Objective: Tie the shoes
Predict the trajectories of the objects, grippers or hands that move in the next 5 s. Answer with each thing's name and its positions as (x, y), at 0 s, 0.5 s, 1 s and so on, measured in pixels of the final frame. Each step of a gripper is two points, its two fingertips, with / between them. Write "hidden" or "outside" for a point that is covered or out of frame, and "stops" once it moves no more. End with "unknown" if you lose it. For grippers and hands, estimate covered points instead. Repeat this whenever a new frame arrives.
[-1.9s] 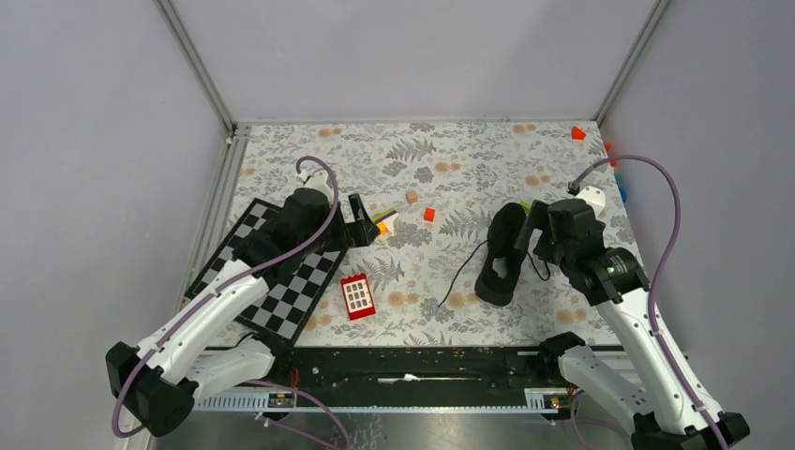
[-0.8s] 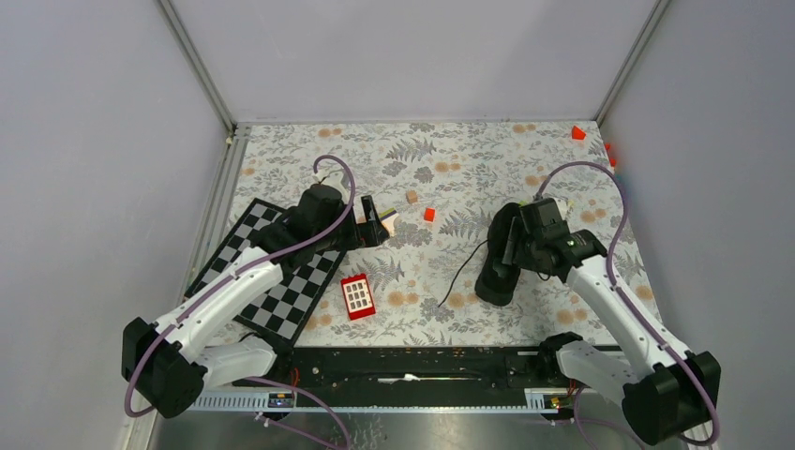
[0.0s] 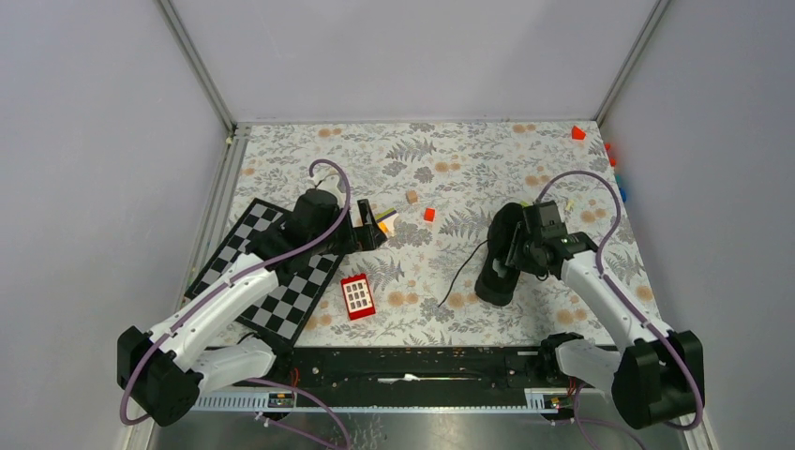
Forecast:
black shoe with laces: (502, 254) (502, 254) (479, 261) (470, 269) stops
robot's left gripper: (351, 241)/(384, 236) (353, 243)/(385, 239) (354, 245)/(386, 244) (364, 246)/(395, 246) (395, 274)/(417, 278) (429, 262)/(447, 272) (447, 266)/(457, 275) (446, 255)/(447, 255) (434, 264)/(444, 274) (447, 267)/(457, 280) (455, 267)/(455, 268)
robot's right gripper: (508, 263)/(522, 267) (509, 266)/(519, 269) (497, 274)/(497, 274) (488, 283)/(488, 283) (475, 268)/(503, 271) (500, 259)/(531, 263) (508, 258)/(540, 264) (499, 267)/(531, 269) (497, 262)/(527, 259) stops

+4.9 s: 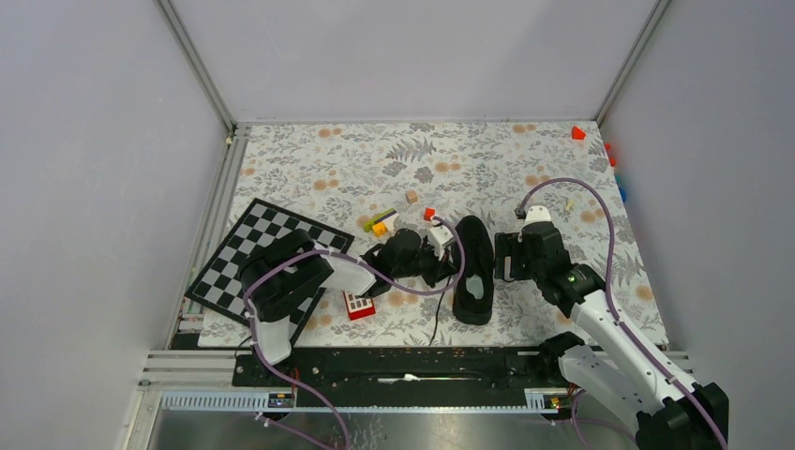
robot's left gripper: (457, 269)/(457, 269) (440, 250)/(440, 250) (435, 255)/(435, 255) (428, 253)/(428, 254) (413, 259)/(414, 259) (409, 259)/(410, 260) (404, 256)/(405, 256) stops
robot's right gripper: (496, 262)/(527, 259) (493, 260)/(521, 263) (481, 277)/(501, 283) (487, 292)/(487, 292) (475, 293)/(481, 295) (473, 271)/(490, 270) (479, 270)/(493, 263) (484, 290)/(496, 277) (480, 288)/(491, 274) (482, 276)/(482, 276) (501, 254)/(501, 254)

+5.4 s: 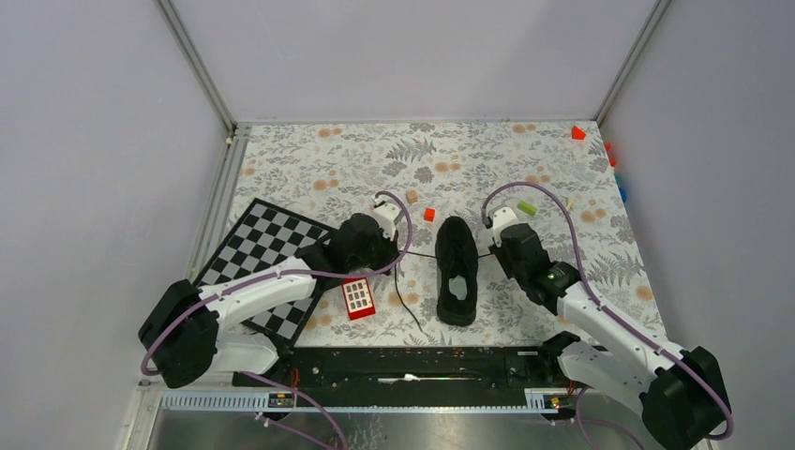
black shoe with laces: (457, 271) (457, 271) (457, 271) (457, 271) (457, 271) (457, 271) (457, 271) (457, 271) (455, 258) stops
robot's left gripper: (399, 255)/(400, 255) (394, 260)/(394, 260) (393, 262)/(393, 262) (420, 248)/(421, 248) (430, 251)/(431, 251) (423, 264)/(423, 265) (416, 253)/(416, 253) stops
robot's right gripper: (511, 253)/(511, 253) (529, 252)/(529, 252) (536, 252)/(536, 252) (517, 249)/(517, 249) (492, 256)/(492, 256) (448, 251)/(448, 251) (439, 235)/(439, 235) (450, 202)/(450, 202) (442, 180)/(442, 180) (436, 226)/(436, 226) (448, 253)/(448, 253)

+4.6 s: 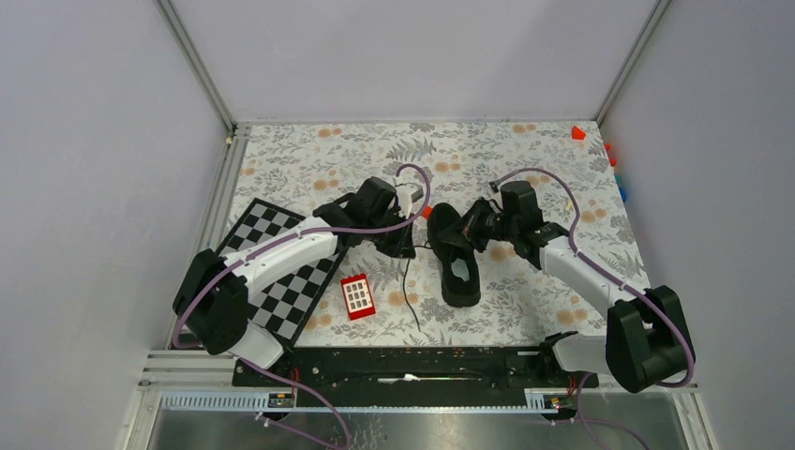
robot's left gripper: (414, 255)/(414, 255) (418, 256)/(418, 257) (423, 258)/(424, 258) (420, 252)/(420, 252) (420, 254)/(420, 254) (421, 254)/(421, 255) (422, 253)/(422, 253) (426, 259)/(427, 259) (428, 258)/(428, 259) (429, 253)/(429, 253) (421, 233)/(421, 233)
robot's right gripper: (438, 236)/(438, 236) (448, 251)/(448, 251) (445, 233)/(445, 233) (442, 209)/(442, 209) (439, 208)/(439, 208) (434, 192)/(434, 192) (434, 222)/(434, 222) (450, 253)/(450, 253) (442, 240)/(442, 240) (447, 246)/(464, 252) (446, 269)/(457, 267)

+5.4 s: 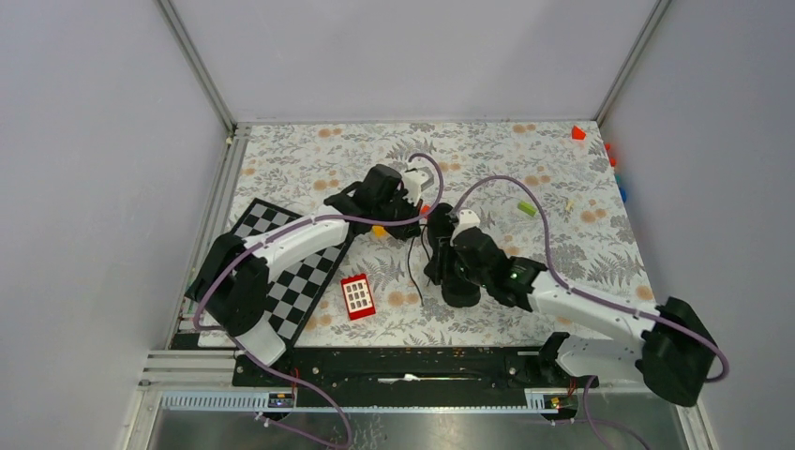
robot's left gripper: (419, 232)/(420, 233) (420, 229)/(421, 229) (426, 222)/(427, 223) (421, 236)/(422, 236) (421, 233)/(422, 234) (424, 240)/(425, 241) (418, 244)/(418, 244) (416, 244)/(416, 244) (418, 251)/(418, 251) stops
robot's right gripper: (425, 270)/(437, 268) (424, 269)/(434, 269) (425, 273)/(434, 274) (426, 271)/(432, 272) (445, 273)/(445, 273) (450, 259)/(450, 259) (468, 210)/(468, 210) (463, 208)/(463, 208) (457, 243)/(457, 243) (466, 243)/(466, 243) (489, 182)/(489, 182)

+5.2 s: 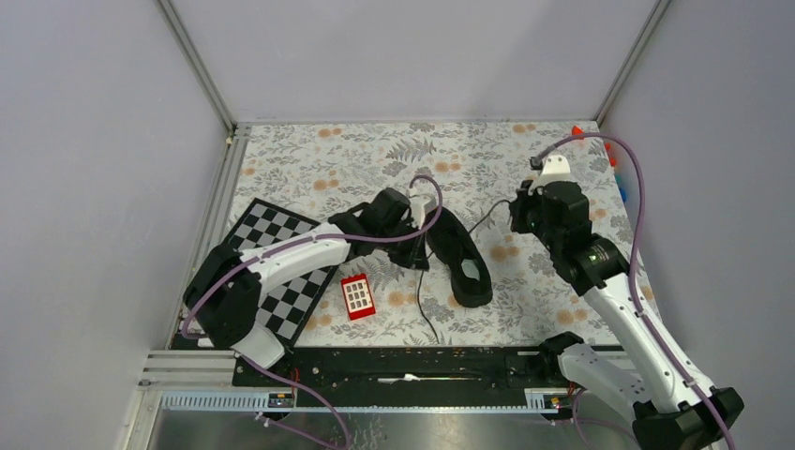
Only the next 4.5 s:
robot's right gripper: (511, 204)/(511, 204) (511, 239)/(523, 240) (463, 252)/(472, 247) (454, 261)/(466, 252) (447, 271)/(458, 260) (463, 257)/(463, 257) (465, 254)/(465, 254) (455, 254)/(457, 252) (456, 251)/(456, 251) (460, 248)/(460, 248)

